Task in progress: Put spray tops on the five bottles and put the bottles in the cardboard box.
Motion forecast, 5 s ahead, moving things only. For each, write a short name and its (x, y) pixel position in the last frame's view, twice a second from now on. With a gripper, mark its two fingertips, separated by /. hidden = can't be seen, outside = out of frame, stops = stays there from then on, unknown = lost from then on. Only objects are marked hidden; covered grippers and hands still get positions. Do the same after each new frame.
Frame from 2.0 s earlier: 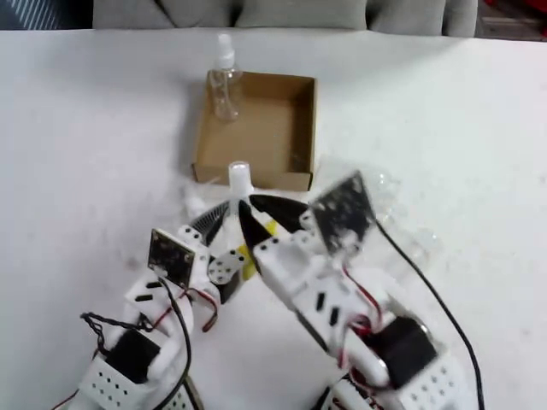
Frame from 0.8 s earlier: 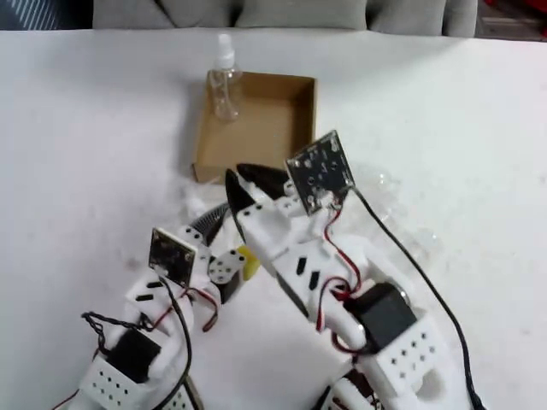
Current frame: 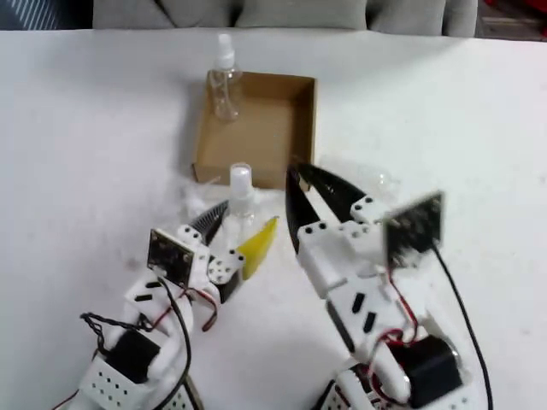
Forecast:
clear bottle with white spray top: (242, 208) (206, 185) (216, 181) (221, 176) (202, 174) (200, 138) (211, 107) (214, 97) (218, 102) stops
left gripper: (231, 200)/(278, 216) (190, 173)/(246, 179) (203, 175)/(258, 180) (209, 174)/(263, 180) (184, 164)/(243, 168) (183, 127)/(239, 131) (199, 100)/(243, 105) (202, 90)/(238, 95) (207, 91)/(242, 96) stops
right gripper: (289, 165)/(296, 161) (278, 219)/(286, 214) (245, 238)/(255, 232) (224, 252)/(234, 245) (249, 242)/(257, 238) (273, 232)/(281, 229) (283, 227)/(291, 225) stops

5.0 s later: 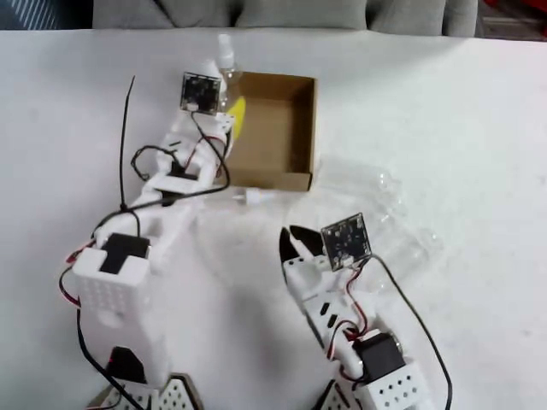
left gripper: (208, 93)/(244, 97) (205, 93)/(253, 102) (201, 92)/(261, 107) (190, 98)/(251, 120) (181, 133)/(242, 159) (172, 185)/(231, 212) (160, 224)/(203, 244) (151, 239)/(170, 246) (151, 246)/(168, 252) stops
right gripper: (283, 227)/(291, 225) (283, 227)/(291, 225) (284, 226)/(291, 225) (284, 226)/(291, 225) (285, 226)/(292, 224) (290, 224)/(297, 223) (311, 214)/(318, 213) (347, 201)/(356, 201) (371, 208)/(382, 207) (387, 224)/(395, 213) (385, 237)/(385, 214)

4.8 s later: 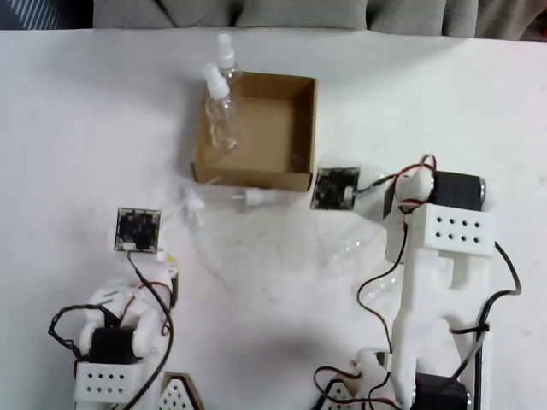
clear plastic bottle: (362, 234) (362, 234) (362, 234) (362, 234) (366, 231) (373, 227) (400, 223) hidden hidden hidden hidden
right gripper: (387, 235)/(389, 214) (381, 240)/(379, 214) (375, 244)/(368, 214) (371, 252)/(359, 222) (373, 250)/(363, 223) (379, 241)/(373, 216) (400, 229)/(409, 213) outside outside outside outside

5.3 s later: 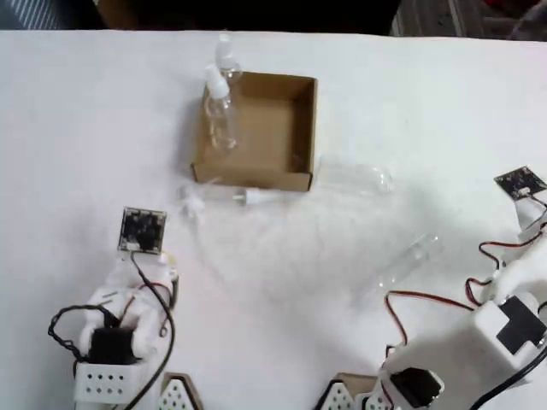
clear plastic bottle: hidden hidden hidden hidden hidden (425, 255) (417, 250) (409, 246) (406, 246) (403, 243) (399, 234)
left gripper: (152, 247)/(166, 252) (152, 249)/(167, 255) (152, 249)/(167, 255) (155, 236)/(172, 242) (157, 222)/(176, 229) (160, 208)/(181, 216) (172, 203)/(199, 208) (184, 198)/(217, 200) (185, 200)/(217, 201) (185, 201)/(215, 202) (185, 195)/(207, 197)
right gripper: outside outside outside outside outside (418, 275)/(447, 273) (408, 273)/(439, 271) (397, 271)/(432, 268) (395, 270)/(429, 267) (392, 267)/(426, 263) (391, 250)/(424, 244)

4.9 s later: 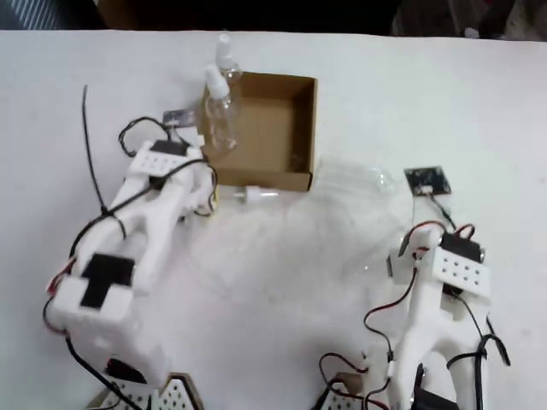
clear plastic bottle: (402, 237) (390, 224) (325, 195) (311, 203) (297, 211) (283, 220) (283, 220) (283, 220) (283, 220) (285, 221) (287, 222)
white spray top with tube: (196, 209) (191, 178) (187, 134) (213, 113) (238, 93) (263, 72) (277, 96) (282, 119) (292, 162) (289, 181) (288, 193)
left gripper: (185, 200)/(208, 202) (181, 178)/(204, 181) (174, 126)/(203, 123) (201, 99)/(231, 102) (227, 73)/(259, 80) (253, 47)/(287, 59) (270, 73)/(303, 85) (274, 102)/(305, 114) (284, 149)/(313, 162) (282, 166)/(310, 180) (281, 178)/(312, 198)
right gripper: (392, 257)/(426, 253) (386, 221)/(419, 211) (298, 192)/(338, 181) (284, 201)/(321, 187) (269, 210)/(305, 192) (255, 219)/(289, 198) (255, 219)/(289, 198) (255, 219)/(289, 198) (255, 218)/(289, 198) (257, 218)/(292, 198) (259, 217)/(294, 197)

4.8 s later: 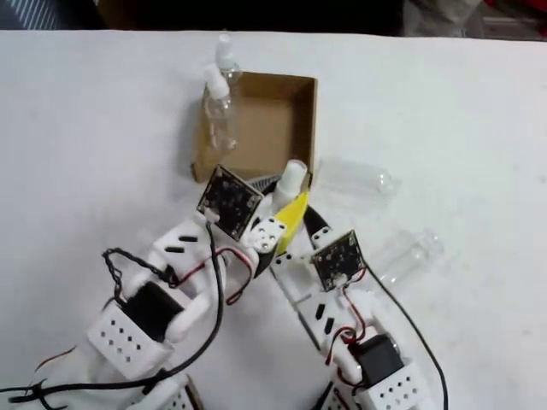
clear plastic bottle: (286, 222) (289, 223) (292, 224) (298, 222) (314, 206) (303, 181) (296, 199) (293, 189) (296, 137) (297, 104) (295, 100)
white spray top with tube: (288, 191) (288, 196) (288, 192) (293, 186) (315, 163) (309, 139) (312, 177) (314, 178) (314, 124) (311, 88) (303, 79)
left gripper: (281, 176)/(308, 190) (279, 180)/(319, 208) (258, 190)/(298, 218) (239, 208)/(273, 231) (242, 247)/(246, 251) (277, 255)/(281, 259) (275, 248)/(280, 254) (250, 239)/(256, 245) (191, 229)/(198, 232) (156, 222)/(163, 225) (156, 222)/(163, 225)
right gripper: (258, 217)/(293, 197) (260, 216)/(296, 196) (262, 215)/(298, 196) (268, 209)/(306, 191) (285, 184)/(330, 172) (273, 164)/(323, 154) (268, 184)/(309, 171) (267, 176)/(304, 162) (274, 126)/(312, 114) (280, 90)/(317, 80) (283, 75)/(318, 70)

